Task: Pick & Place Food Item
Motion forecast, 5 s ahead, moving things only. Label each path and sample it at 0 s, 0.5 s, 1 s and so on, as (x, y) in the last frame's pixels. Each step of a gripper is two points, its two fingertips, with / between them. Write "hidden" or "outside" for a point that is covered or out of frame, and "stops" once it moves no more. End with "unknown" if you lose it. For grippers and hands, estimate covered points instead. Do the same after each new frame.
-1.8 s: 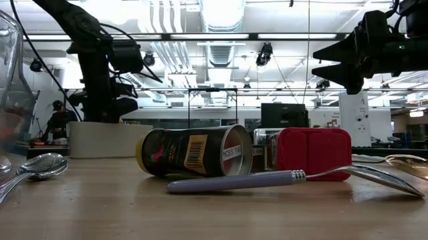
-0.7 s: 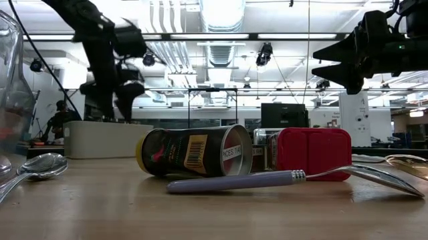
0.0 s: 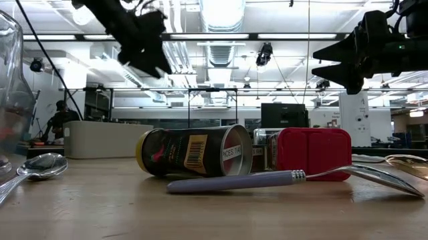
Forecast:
yellow-label spice jar with black cap: hidden hidden hidden hidden hidden hidden hidden hidden hidden (144, 150) (135, 150)
robot's left gripper: (161, 77)/(171, 73) (181, 51)/(173, 35) (196, 95)/(179, 89) (196, 142)/(178, 143) (186, 156)/(169, 156) (184, 155)/(173, 156) (184, 155)/(174, 156) (170, 159)/(162, 158) (141, 153)/(142, 150) (122, 154)/(133, 153) (115, 154)/(134, 154)

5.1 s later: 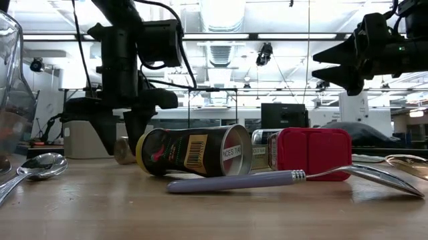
yellow-label spice jar with black cap: (134, 150) (133, 150) (129, 150) (135, 150) (135, 150) (136, 150) (136, 150) (136, 150) (140, 150) (144, 146) (146, 129)
robot's left gripper: (113, 156)/(132, 156) (113, 156)/(132, 156) (105, 158)/(139, 157) (116, 143)/(147, 138) (142, 126)/(157, 117) (147, 125)/(163, 117) (146, 138)/(161, 135) (147, 154)/(161, 154) (149, 156)/(157, 156) (151, 156)/(157, 156) (153, 146)/(159, 146)

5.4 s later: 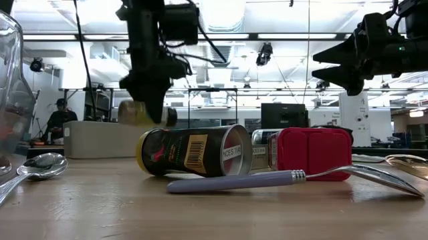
yellow-label spice jar with black cap: (147, 115) (136, 98) (126, 88) (119, 104) (113, 122) (112, 130) hidden hidden hidden hidden hidden
robot's left gripper: (150, 121)/(156, 122) (140, 91)/(146, 93) (128, 90)/(134, 93) (118, 105)/(123, 109) (115, 127)/(120, 130) (113, 134)/(118, 136) (112, 133)/(123, 137) (114, 128)/(127, 131) (135, 96)/(150, 94) (152, 83)/(168, 76) (168, 103)/(193, 92)

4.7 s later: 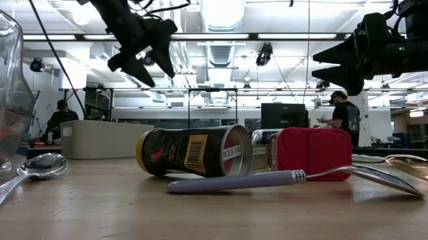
glass spice jar with silver lid: (284, 143) (284, 143) (284, 143) (284, 143) (284, 143) (284, 143) (284, 143) (284, 143) (284, 141) (276, 124) (229, 92)
robot's left gripper: (155, 86)/(174, 78) (188, 103)/(214, 92) (244, 93)/(254, 94) (283, 85)/(285, 87) (288, 123)/(290, 129) (283, 147)/(287, 154) (285, 147)/(288, 151) (285, 146)/(289, 150) (285, 146)/(289, 150) (278, 123)/(285, 124) (221, 95)/(234, 94)

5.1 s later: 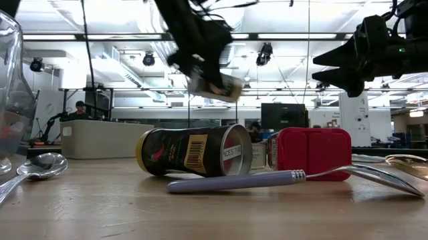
glass spice jar with silver lid: (215, 85) (151, 70) (124, 81) (111, 111) (112, 118) (114, 124) (115, 129) stops
robot's left gripper: (206, 87)/(220, 87) (143, 71)/(159, 74) (117, 80)/(133, 85) (103, 111)/(118, 113) (108, 127)/(124, 126) (109, 134)/(127, 131) (108, 134)/(129, 129) (117, 112)/(137, 107) (139, 82)/(155, 77) (166, 52)/(166, 36) (182, 74)/(172, 59)

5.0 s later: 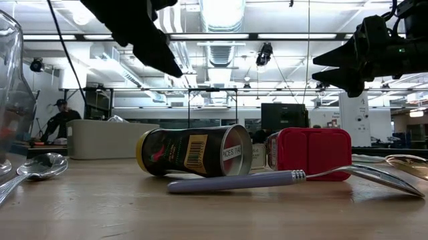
black canister with yellow lid: (195, 152) (195, 152) (195, 152) (201, 152) (207, 151) (212, 143) (212, 123) (184, 70) (156, 72) (128, 88) (101, 105)
robot's left gripper: (182, 74)/(172, 59) (195, 100)/(177, 87) (192, 131)/(167, 123) (190, 154)/(168, 149) (185, 155)/(173, 152) (184, 155)/(174, 153) (187, 127)/(178, 122) (164, 70)/(168, 61) (111, 71)/(121, 66) (91, 76)/(103, 75) (78, 98)/(92, 100)

